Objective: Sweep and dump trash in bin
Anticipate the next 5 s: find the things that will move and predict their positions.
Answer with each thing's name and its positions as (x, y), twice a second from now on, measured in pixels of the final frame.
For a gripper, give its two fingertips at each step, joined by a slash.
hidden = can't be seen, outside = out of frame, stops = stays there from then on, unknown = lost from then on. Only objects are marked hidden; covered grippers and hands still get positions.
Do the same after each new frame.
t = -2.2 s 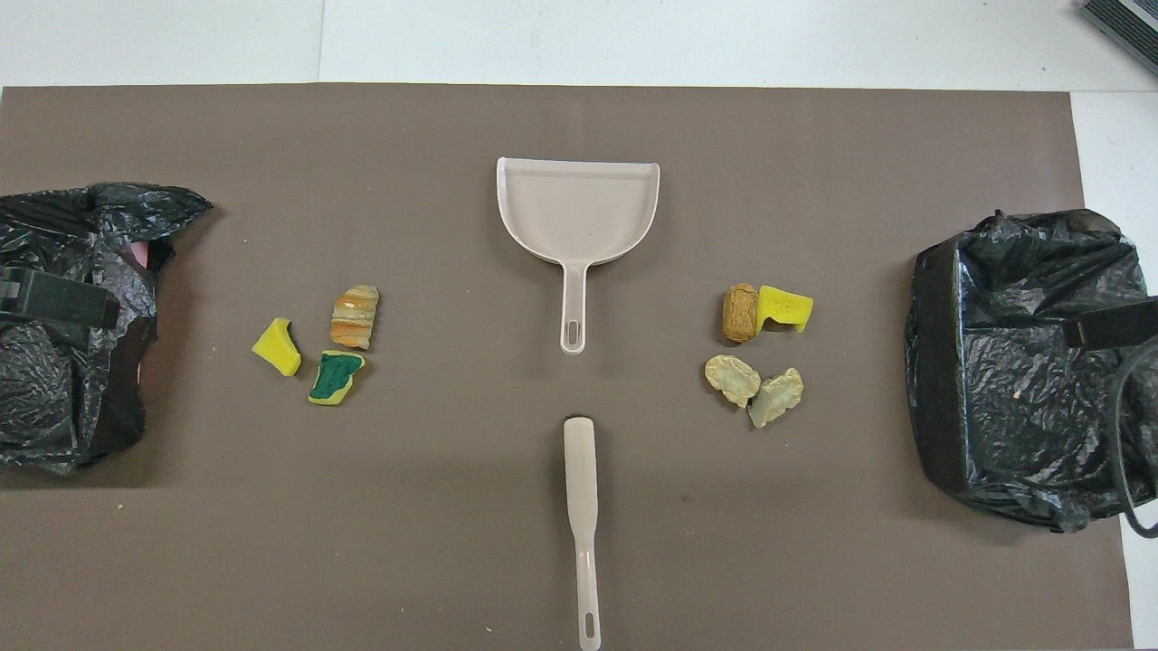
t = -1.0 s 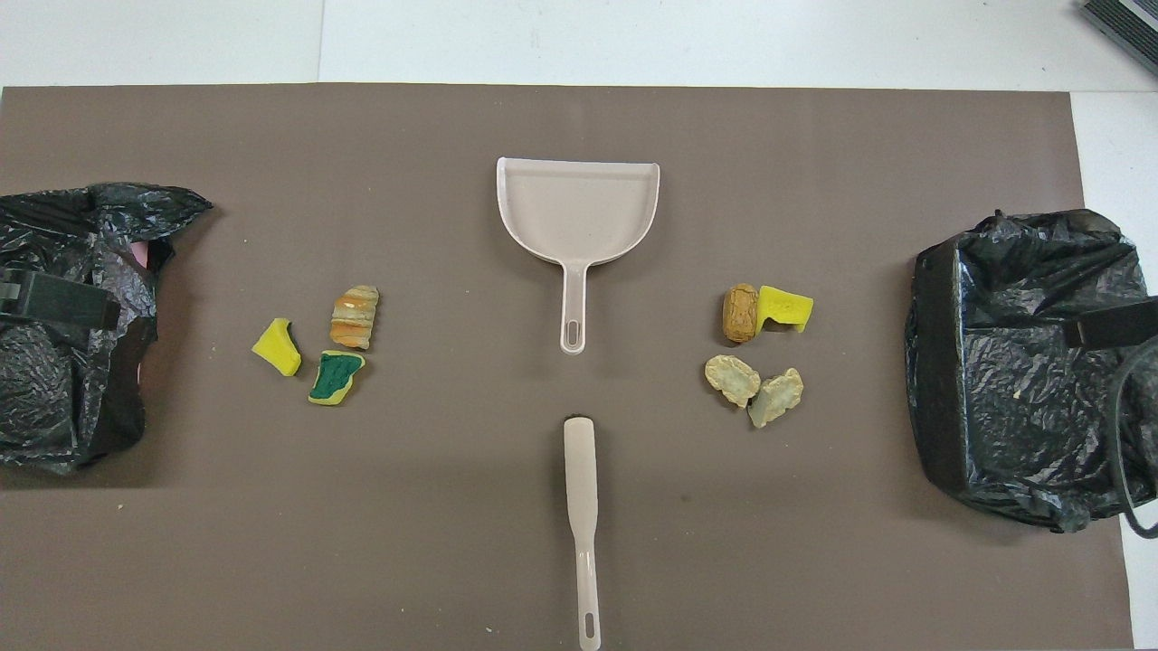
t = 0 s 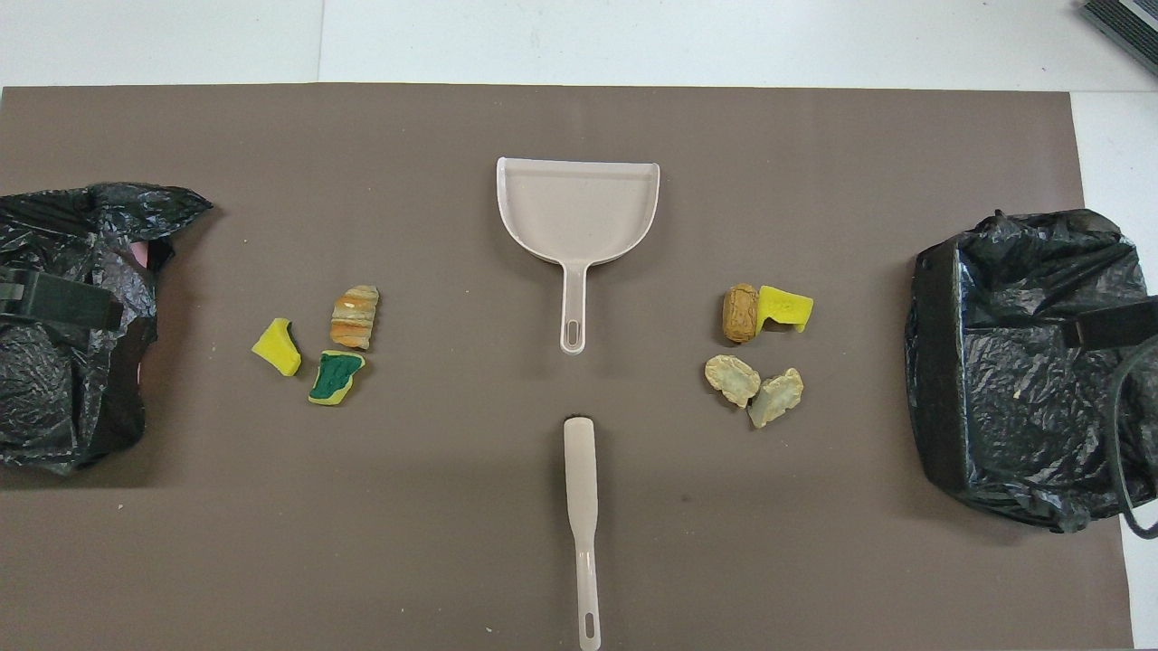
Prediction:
beige hand brush: (583, 528) (583, 528) (583, 528) (583, 528) (583, 528) (583, 528) (583, 528) (583, 528) (582, 529) (576, 533) (501, 480)
robot's left gripper: (109, 314)/outside (117, 316)/(4, 303) (181, 347)/(71, 330) (311, 450)/(208, 426) (474, 496)/(384, 476) (581, 553)/(499, 538) (629, 573)/(556, 567) (624, 564)/(554, 565) (605, 565)/(564, 566) (588, 571)/(570, 571) (518, 511)/(498, 515)

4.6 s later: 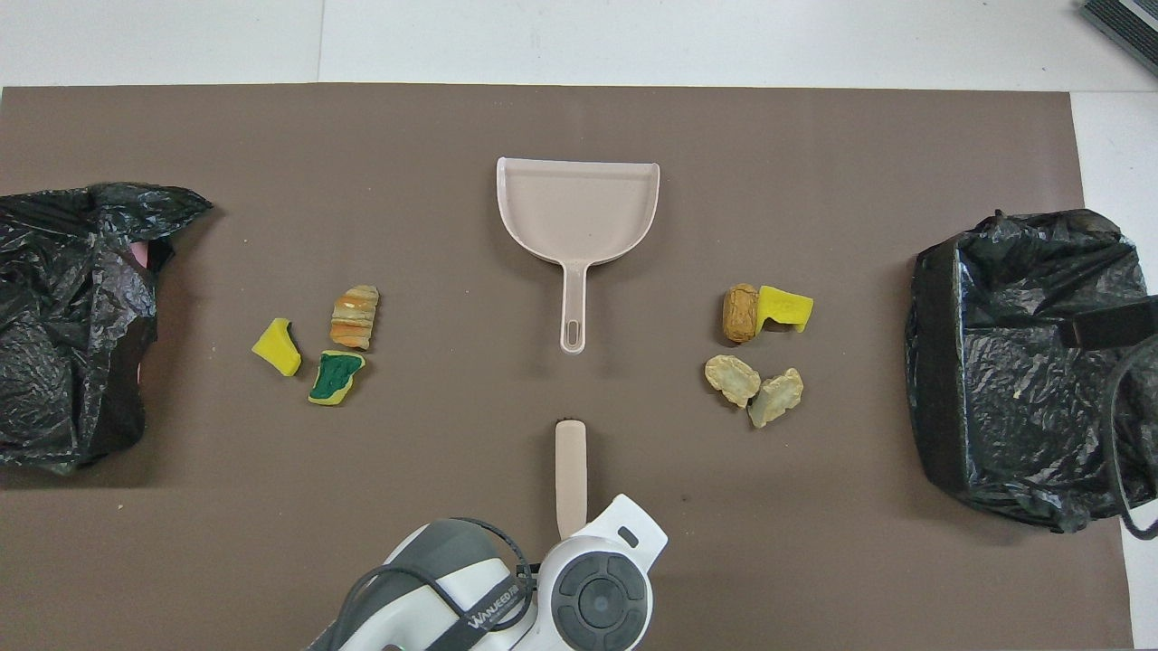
beige dustpan: (577, 239) (577, 239) (577, 239) (577, 239) (577, 239) (577, 239) (577, 239) (577, 239) (567, 227) (560, 251) (541, 319)
beige hand brush: (572, 535) (472, 457) (349, 396) (260, 375) (200, 377) (208, 389) (252, 387) (268, 373) (264, 369) (253, 369) (253, 372)
yellow sponge piece: (277, 347) (277, 347) hidden (277, 347) (277, 347) (277, 347) (303, 342) (313, 337) stops
robot's left gripper: (579, 568)/(560, 569) (480, 482)/(459, 488) (363, 422)/(343, 429) (279, 405)/(259, 414) (226, 405)/(206, 413) (214, 424)/(195, 430) (261, 425)/(242, 427) (276, 407)/(258, 409) (274, 406)/(255, 408) (261, 405)/(243, 407) (262, 408)/(244, 410)
robot's right gripper: outside/(1070, 332) (1147, 308)/(1042, 323) (841, 258)/(757, 264) (709, 267)/(635, 270) (642, 286)/(573, 287) (614, 298)/(547, 303) (611, 299)/(545, 299) (588, 301)/(566, 300) (593, 294)/(571, 298) (641, 309)/(622, 324) (632, 341)/(623, 362)

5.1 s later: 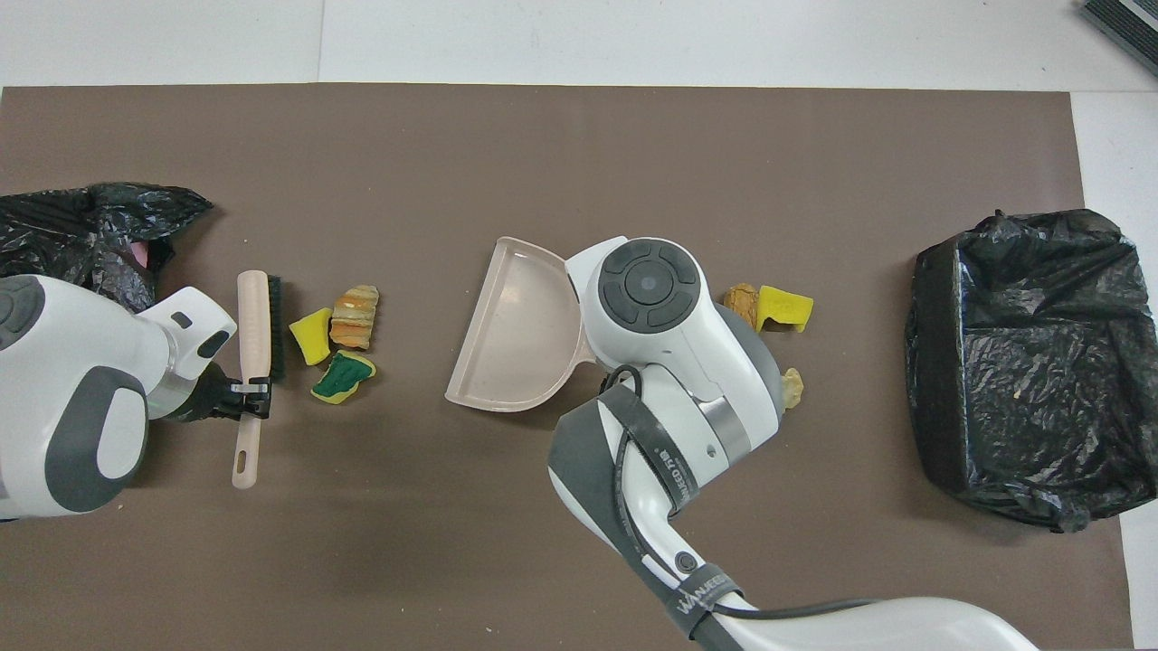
beige dustpan: (537, 331) (528, 363) (519, 374) (519, 374) (519, 374) (519, 374) (519, 374) (519, 374) (549, 362) (696, 332) (962, 323)
beige hand brush: (253, 373) (259, 373) (318, 385) (429, 428) (452, 417) (381, 362) (401, 385) (410, 403) (404, 420) (427, 467) (491, 551)
yellow sponge piece: (311, 336) (311, 336) (363, 341) (519, 360) (532, 363) (533, 364) (534, 367) (536, 369) (567, 359) (711, 333) (959, 330)
striped bread piece: (355, 316) (355, 316) (383, 311) (418, 312) (416, 325) (431, 329) (467, 340) (492, 347) (522, 334) (662, 300) (906, 288)
green and yellow sponge piece: (342, 376) (342, 376) (375, 381) (467, 418) (502, 421) (494, 416) (494, 416) (494, 416) (522, 406) (657, 380) (896, 373)
robot's left gripper: (262, 408)/(244, 410) (267, 409)/(249, 412) (320, 420)/(302, 420) (438, 468)/(419, 466) (460, 454)/(440, 453) (345, 378)/(327, 375) (355, 405)/(339, 397) (419, 439)/(402, 432) (386, 450)/(367, 446) (443, 495)/(424, 494) (506, 590)/(487, 591)
robot's right gripper: (627, 347)/(619, 369) (615, 356)/(613, 379) (604, 366)/(602, 389) (604, 367)/(602, 389) (604, 367)/(602, 389) (604, 367)/(602, 389) (605, 368)/(603, 390) (606, 368)/(604, 391) (618, 361)/(616, 384) (787, 336)/(781, 362) (1096, 342)/(1090, 371)

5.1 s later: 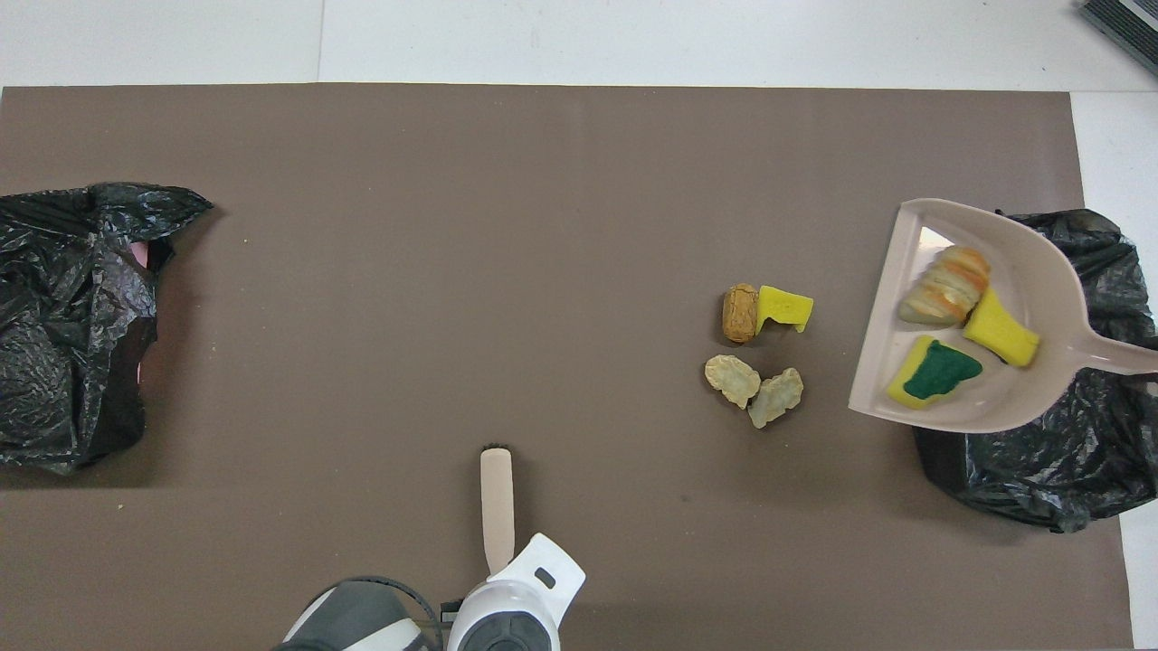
beige dustpan: (1004, 322) (1129, 377) (1140, 378) (1137, 385) (1141, 393) (1146, 387) (1147, 377) (1149, 350) (1031, 315) (805, 292) (654, 275)
beige hand brush: (501, 564) (530, 593) stops
yellow sponge piece: (999, 329) (1139, 375) (1142, 376) (1111, 383) (1101, 387) (1086, 394) (1040, 429) (1035, 432) (1035, 432) hidden (1035, 432)
striped bread piece: (944, 286) (1097, 339) (1097, 343) (1030, 363) (984, 385) (984, 385) (984, 385) (984, 385) (984, 385) hidden (984, 385)
green and yellow sponge piece: (934, 373) (1092, 420) (1100, 425) (1087, 430) (1093, 438) (1081, 416) (1031, 362) (1026, 356) hidden hidden (1026, 356)
robot's left gripper: (513, 599)/(494, 600) (543, 641)/(524, 642) (549, 633)/(499, 636) (516, 501)/(437, 494) (405, 412)/(313, 401) (345, 333)/(249, 323) (309, 317)/(208, 303) (208, 327)/(100, 318) (202, 341)/(92, 331) (190, 340)/(79, 331) (178, 338)/(66, 331)
robot's right gripper: (1137, 348)/(1131, 378) outside outside outside outside outside outside outside outside (873, 376)/(844, 390) (660, 346)/(634, 348)

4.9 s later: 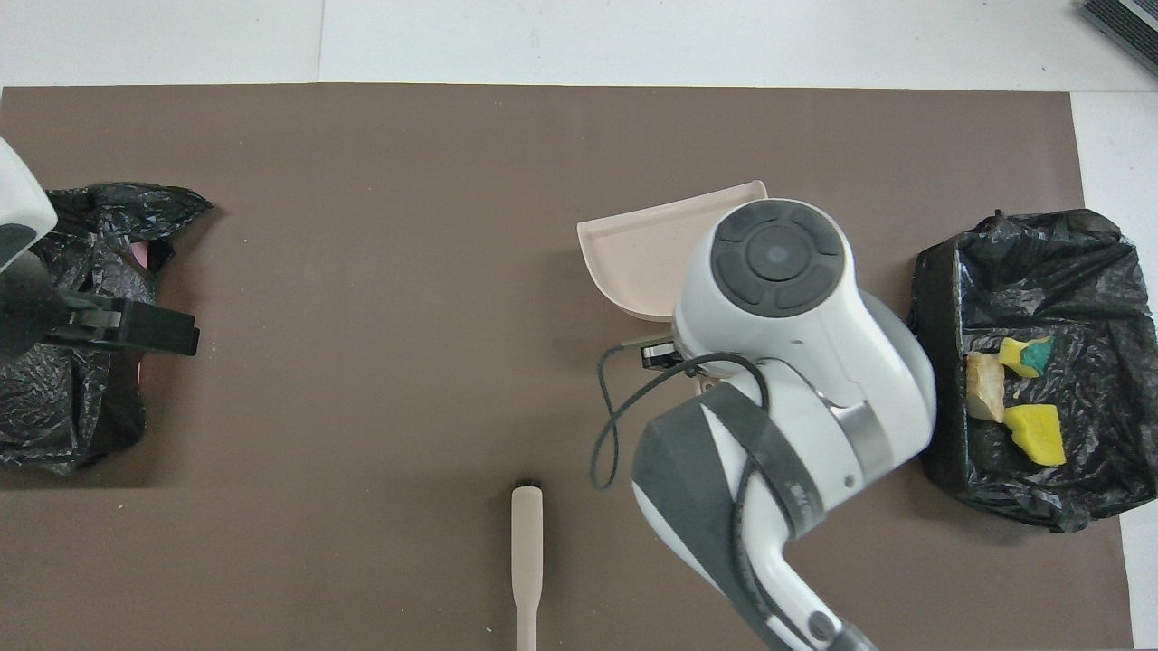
beige dustpan: (684, 277) (575, 270) (539, 264) stops
beige hand brush: (527, 588) (527, 588) (527, 588) (527, 588) hidden (527, 588) (527, 588) (527, 588) (529, 579) (577, 554) (711, 486)
robot's left gripper: (185, 339)/(73, 331) (153, 333)/(40, 330) (138, 331)/(25, 330) (138, 331)/(25, 330) (143, 332)/(30, 330) (160, 322)/(48, 318) (328, 292)/(228, 284) (480, 292)/(394, 287) (545, 301)/(473, 297) (553, 305)/(485, 303) (566, 312)/(500, 311)
robot's right gripper: (711, 355)/(684, 358) (564, 339)/(540, 337) (546, 332)/(524, 331) (565, 323)/(517, 323) (570, 410)/(491, 415) (571, 580)/(494, 590) (575, 644)/outside outside outside (578, 624)/(557, 624) (719, 552)/(696, 553)

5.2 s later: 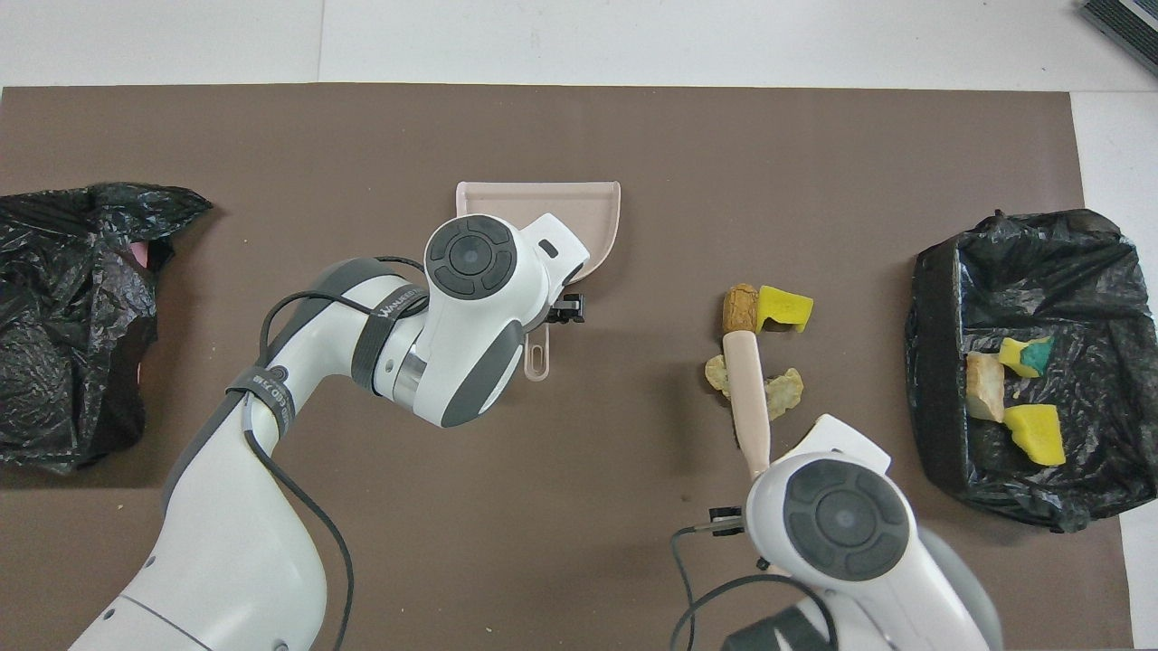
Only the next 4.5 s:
beige dustpan: (537, 262) (536, 252) (533, 267) (536, 300) (539, 349) (539, 355) (537, 362) (537, 362) (537, 362) (541, 374)
beige hand brush: (756, 461) (881, 390) (875, 366) (827, 368) (782, 381) (682, 392) (632, 392) (775, 427) (844, 483) (771, 477)
brown nugget: (740, 313) (740, 313) (730, 314) (712, 315) (681, 304) (599, 312) (549, 327) (568, 318) (568, 320) (566, 329)
notched yellow sponge piece: (785, 307) (785, 307) (774, 310) (753, 314) (718, 309) (629, 311) (566, 307) (597, 300) (593, 302) (593, 311)
pale dumpling: (731, 380) (731, 380) (731, 380) (731, 380) (722, 385) (661, 403) (640, 405) stops
pale dumpling: (776, 398) (776, 398) (776, 398) (776, 399) (769, 407) hidden hidden hidden (774, 407) (727, 411)
robot's left gripper: (564, 313)/(504, 312) (543, 304)/(521, 303) (509, 331)/(487, 322) (478, 354)/(465, 336) (468, 384)/(461, 363) (467, 385)/(461, 364) (471, 392)/(466, 371) (472, 393)/(467, 371) (472, 393)/(466, 371) (468, 402)/(463, 380)
robot's right gripper: (774, 514)/(752, 516) (907, 432)/(886, 438) (919, 393)/(900, 402) (857, 409)/(839, 418) (813, 425)/(795, 432) (709, 439)/(691, 445) (650, 450)/(630, 454) (806, 487)/(783, 490) (876, 543)/(854, 546) (794, 534)/(774, 538)

